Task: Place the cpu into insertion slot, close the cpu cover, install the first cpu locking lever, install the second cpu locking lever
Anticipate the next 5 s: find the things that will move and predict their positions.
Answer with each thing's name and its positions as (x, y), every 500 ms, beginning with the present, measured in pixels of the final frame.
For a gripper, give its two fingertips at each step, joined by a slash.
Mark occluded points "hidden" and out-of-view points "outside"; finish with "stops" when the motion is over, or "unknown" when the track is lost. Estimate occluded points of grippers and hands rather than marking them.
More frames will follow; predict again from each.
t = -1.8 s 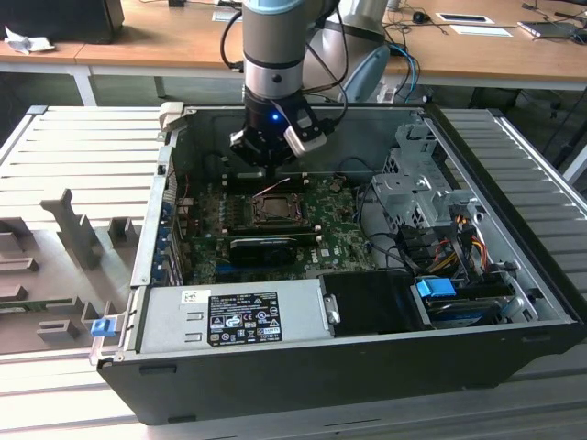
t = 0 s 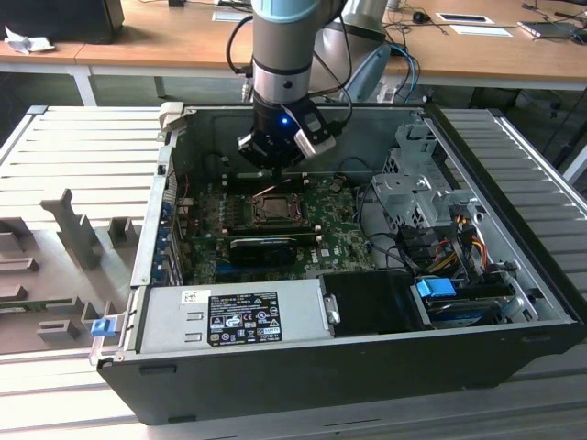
gripper: (279, 190)/(278, 190) (279, 191)/(279, 191) (282, 192)/(282, 192) (284, 193)/(283, 193) (286, 194)/(285, 195) stops

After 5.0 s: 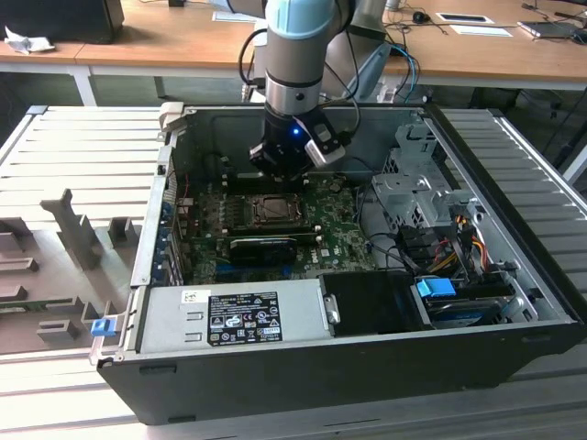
gripper: (288, 196)/(288, 196) (289, 196)/(288, 196) (289, 197)/(288, 197) (289, 197)/(288, 197) (289, 197)/(289, 197) (290, 186)/(289, 186) (290, 194)/(290, 195) (292, 205)/(291, 205) (292, 209)/(292, 209) (293, 214)/(292, 214) (293, 219)/(292, 219)

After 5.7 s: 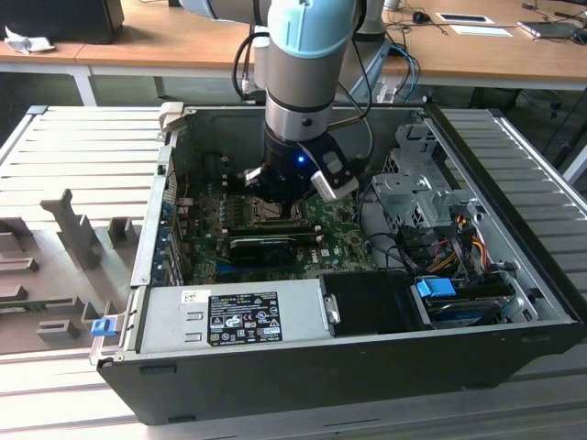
gripper: (291, 223)/(290, 224) (288, 224)/(288, 224) (287, 224)/(286, 224) (286, 224)/(286, 224) (286, 224)/(286, 224) (285, 225)/(284, 225) (281, 225)/(280, 225) (275, 227)/(275, 227) (268, 228)/(267, 228) stops

